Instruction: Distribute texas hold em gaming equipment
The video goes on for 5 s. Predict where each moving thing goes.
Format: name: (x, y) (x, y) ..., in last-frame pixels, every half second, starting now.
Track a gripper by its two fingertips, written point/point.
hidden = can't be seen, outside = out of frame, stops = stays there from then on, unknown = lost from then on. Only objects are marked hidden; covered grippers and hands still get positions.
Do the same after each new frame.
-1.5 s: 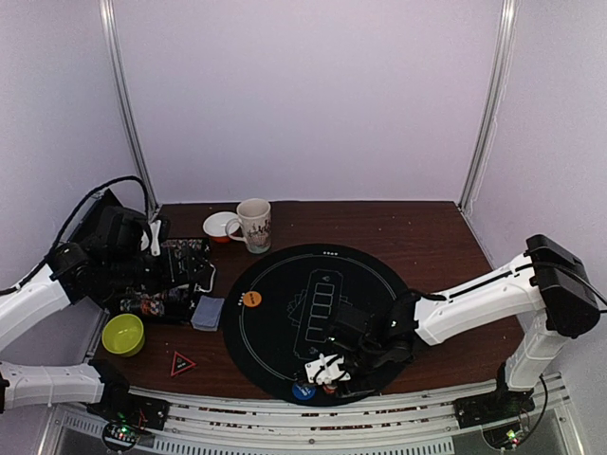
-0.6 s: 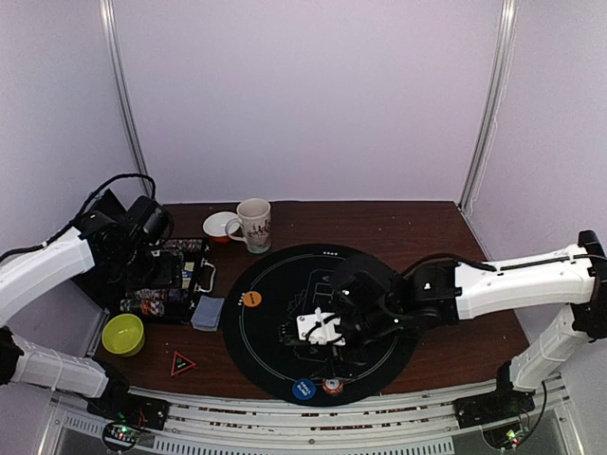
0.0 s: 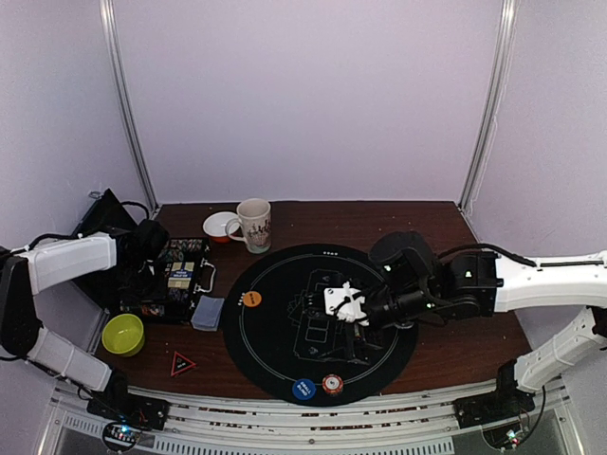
left gripper: (138, 304)/(152, 300) (144, 305)/(159, 301) (149, 307)/(165, 303) (147, 307)/(162, 304) (138, 306)/(152, 304) (134, 305)/(148, 303) (136, 304)/(151, 301) (141, 302)/(157, 299) (146, 300)/(163, 297) (146, 303)/(163, 301) (144, 308)/(159, 306)

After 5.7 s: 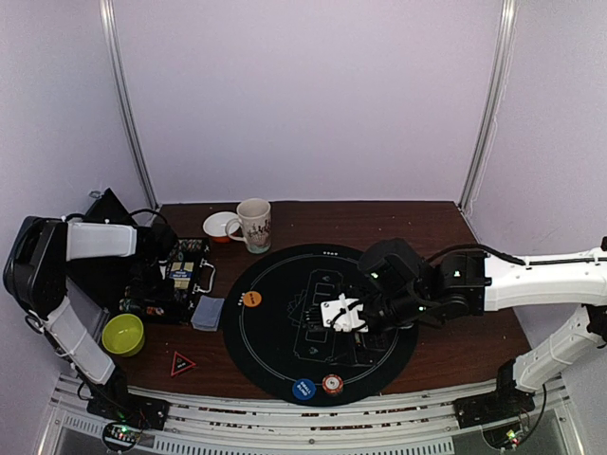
left gripper: (142, 310)/(156, 308) (187, 305)/(195, 299) (233, 301)/(234, 292) (240, 301)/(240, 292) (244, 300)/(244, 291) (247, 310)/(247, 300) (250, 319)/(250, 309) (252, 327)/(252, 317) (253, 335)/(253, 325) stops
right gripper: (349, 367)/(324, 359) (326, 340)/(308, 332) (303, 316)/(291, 308) (283, 315)/(271, 305) (265, 313)/(252, 302) (263, 320)/(250, 309) (260, 327)/(249, 316) (260, 334)/(249, 323) stops

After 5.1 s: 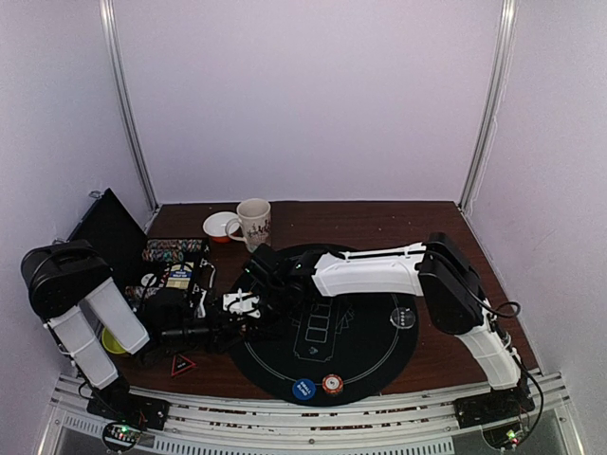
left gripper: (252, 334)/(252, 324) (252, 333)/(252, 324) (252, 333)/(252, 323) (248, 330)/(248, 320) (245, 327)/(245, 317) (247, 325)/(245, 315) (243, 321)/(240, 309) (236, 315)/(231, 300) (204, 303)/(199, 287) (193, 292)/(188, 275) (194, 284)/(190, 266)
right gripper: (259, 338)/(248, 326) (258, 339)/(247, 327) (257, 339)/(247, 327) (256, 335)/(245, 323) (255, 333)/(243, 320) (256, 332)/(246, 320) (256, 330)/(247, 318) (257, 327)/(249, 316) (251, 324)/(244, 313) stops

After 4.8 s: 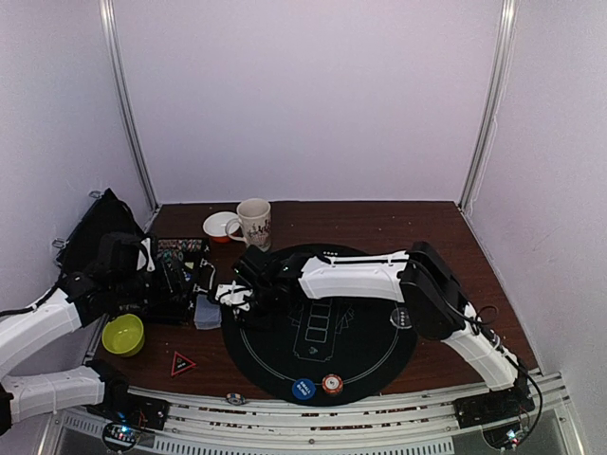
blue and white poker chip: (235, 399) (235, 399) (235, 399) (235, 399) (235, 399) (235, 399) (235, 399) (240, 392) (246, 346) (249, 283) (254, 267)
left gripper: (193, 286)/(189, 268) (195, 283)/(192, 265) (198, 280)/(194, 262) (196, 283)/(193, 265) (218, 324)/(219, 307) (224, 387)/(235, 377) (228, 405)/(240, 397) (235, 398)/(240, 390) (242, 352)/(243, 346) (248, 291)/(247, 287) (254, 276)/(253, 272)
right gripper: (247, 325)/(241, 314) (248, 327)/(239, 314) (253, 338)/(236, 323) (287, 292)/(267, 276) (297, 315)/(284, 298) (289, 319)/(276, 301) (289, 318)/(276, 301) (301, 302)/(289, 286) (306, 280)/(295, 266) (287, 266)/(280, 258) (263, 267)/(262, 261)

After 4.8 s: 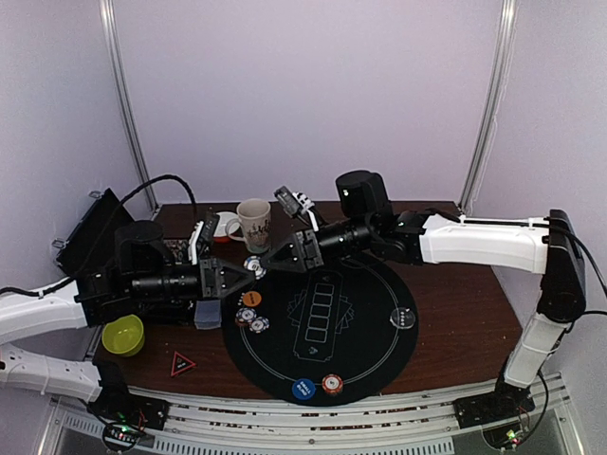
blue and white poker chip: (254, 266) (254, 267) (254, 268) (269, 270) (278, 313) (269, 313) (262, 319) (257, 323) stops
left gripper: (254, 276)/(253, 272) (254, 277)/(253, 273) (254, 279)/(253, 274) (238, 274)/(237, 265) (233, 300)/(230, 282) (233, 304)/(231, 286) (230, 303)/(229, 285) (228, 302)/(226, 284) (229, 306)/(228, 288) (238, 318)/(244, 301) (245, 323)/(257, 310)
right gripper: (264, 266)/(262, 260) (262, 268)/(261, 263) (261, 270)/(261, 266) (274, 271)/(274, 267) (283, 315)/(282, 310) (274, 315)/(273, 310) (268, 320)/(267, 315) (264, 323)/(263, 318) (270, 321)/(267, 314) (296, 303)/(289, 293) (322, 282)/(314, 272)

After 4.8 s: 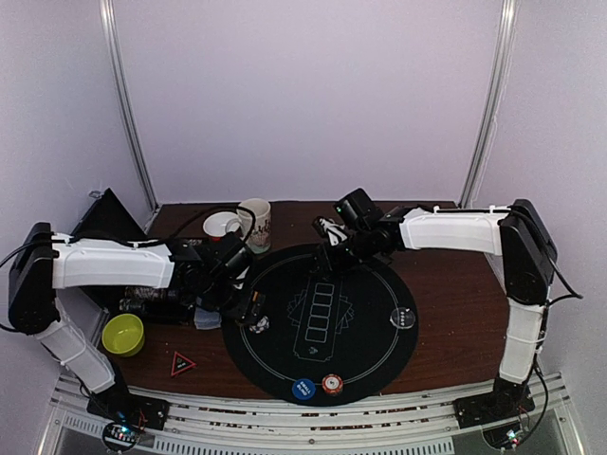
left gripper: (247, 323)/(258, 309) (244, 322)/(255, 310) (243, 321)/(253, 311) (248, 316)/(260, 302) (249, 322)/(267, 312) (246, 331)/(266, 327) (246, 331)/(263, 328) (246, 331)/(262, 328) (247, 315)/(265, 311) (246, 285)/(269, 278) (212, 276)/(228, 277)
right gripper: (321, 282)/(313, 271) (325, 283)/(316, 273) (327, 283)/(318, 274) (330, 274)/(321, 264) (340, 256)/(331, 248) (347, 251)/(338, 243) (349, 255)/(340, 246) (350, 256)/(341, 247) (358, 241)/(349, 232) (372, 212)/(366, 202) (390, 207)/(381, 193)

